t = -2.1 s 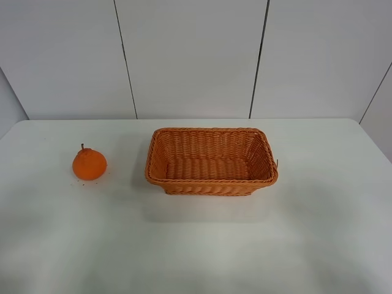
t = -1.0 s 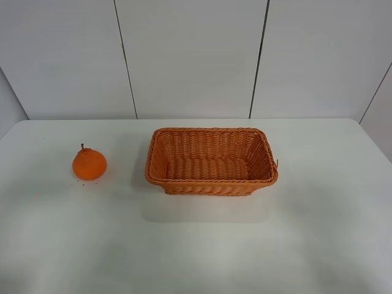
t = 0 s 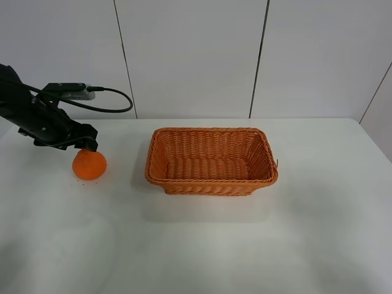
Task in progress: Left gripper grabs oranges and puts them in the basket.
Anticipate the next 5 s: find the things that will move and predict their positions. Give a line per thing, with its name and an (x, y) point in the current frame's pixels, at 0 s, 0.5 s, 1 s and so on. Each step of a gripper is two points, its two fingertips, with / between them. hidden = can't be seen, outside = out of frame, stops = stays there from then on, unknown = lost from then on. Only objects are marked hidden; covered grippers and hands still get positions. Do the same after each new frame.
orange with stem: (89, 164) (87, 166) (84, 168) (83, 169) (80, 163) (73, 146) (100, 130) (169, 129) (201, 140) (205, 150) (205, 156)
black robot gripper: (94, 151)/(83, 147) (91, 159)/(84, 153) (89, 166)/(85, 158) (87, 170)/(85, 161) (83, 163)/(81, 155) (74, 145)/(74, 136) (101, 130)/(103, 120) (170, 129)/(172, 120) (203, 138)/(205, 129) (206, 149)/(209, 140) (206, 154)/(209, 146)

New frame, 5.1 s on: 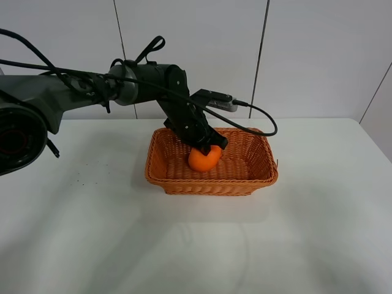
orange with stem: (205, 157) (207, 161) (211, 166) stops
black robot gripper: (206, 155)/(209, 146) (216, 159)/(200, 147) (216, 154)/(196, 142) (202, 133)/(180, 121) (163, 113)/(136, 104) (127, 103)/(97, 95) (94, 104)/(62, 97) (69, 105)/(34, 99) outside outside outside

